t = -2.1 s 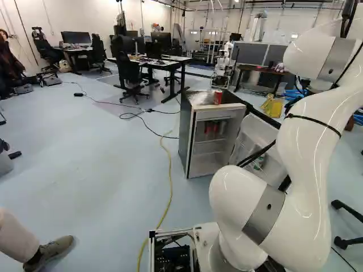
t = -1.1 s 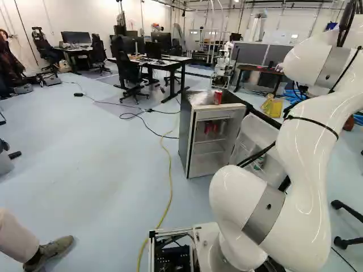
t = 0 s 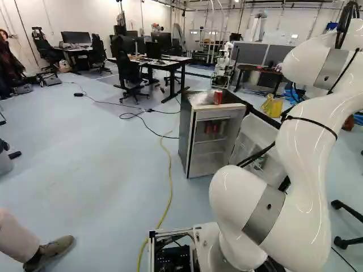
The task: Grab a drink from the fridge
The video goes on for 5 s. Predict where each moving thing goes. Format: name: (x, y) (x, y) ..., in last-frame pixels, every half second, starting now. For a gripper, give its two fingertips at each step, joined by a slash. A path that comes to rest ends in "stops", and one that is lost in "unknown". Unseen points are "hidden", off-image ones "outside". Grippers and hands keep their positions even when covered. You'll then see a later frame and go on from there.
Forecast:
black mini fridge door: (263, 154) (263, 154) (263, 154) (261, 154) (258, 155) (254, 156) (249, 156) (245, 157) (239, 157) (234, 156) (230, 156)
robot's right gripper: (282, 126)/(309, 135) (281, 126)/(307, 136) (279, 127)/(306, 136) (277, 128)/(304, 137) (274, 128)/(300, 138) (270, 129)/(296, 138) (265, 130)/(292, 139) (260, 131)/(287, 140) (255, 133)/(281, 142) (248, 135)/(275, 143) (241, 136)/(267, 143)

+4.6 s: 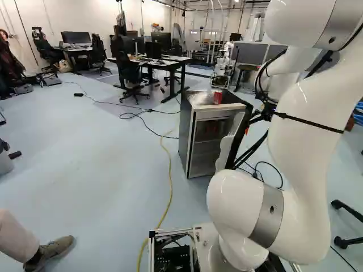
black mini fridge door: (233, 156) (229, 156) (226, 155) (224, 154) (222, 153) (221, 152) stops
robot's right gripper: (247, 135)/(274, 143) (239, 136)/(266, 143) (232, 137)/(259, 143) (227, 136)/(253, 141) (223, 134)/(248, 138) (221, 131)/(245, 135) (220, 130)/(244, 133) (219, 134)/(243, 138) (221, 137)/(245, 141) (221, 135)/(245, 139) (220, 131)/(243, 135)

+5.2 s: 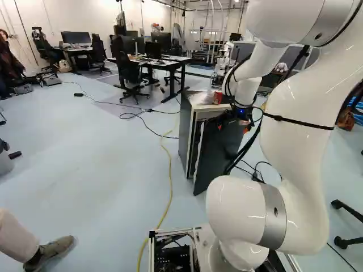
black mini fridge door: (220, 150) (219, 149) (219, 148) (218, 147) (218, 147) (218, 146) stops
robot's right gripper: (220, 129)/(243, 133) (220, 126)/(243, 129) (220, 125)/(242, 128) (218, 124)/(239, 127) (216, 123)/(237, 125) (214, 122)/(235, 124) (212, 120)/(233, 123) (211, 119)/(231, 121) stops

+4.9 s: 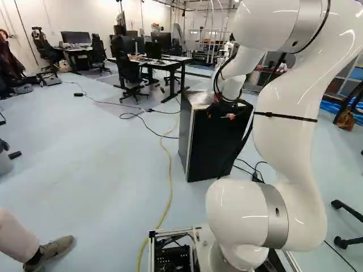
robot's right gripper: (210, 117)/(230, 119) (210, 117)/(230, 119) (212, 120)/(233, 122) (213, 116)/(235, 118) (214, 107)/(236, 109) (214, 95)/(236, 96) (213, 88)/(235, 88) (213, 90)/(234, 90) (212, 95)/(232, 95) (210, 99)/(229, 99) (208, 98)/(228, 98)

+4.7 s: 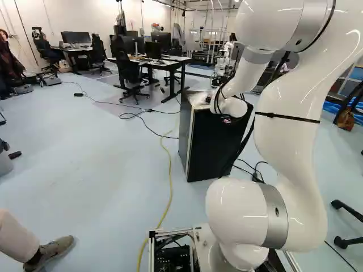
robot's right gripper: (209, 99)/(229, 99) (208, 97)/(227, 97) (207, 96)/(226, 96) (209, 96)/(223, 96) (213, 94)/(219, 94) (214, 89)/(220, 89) (213, 88)/(220, 88) (211, 89)/(218, 89) (207, 92)/(214, 92) (201, 99)/(209, 99) (197, 108)/(205, 108)

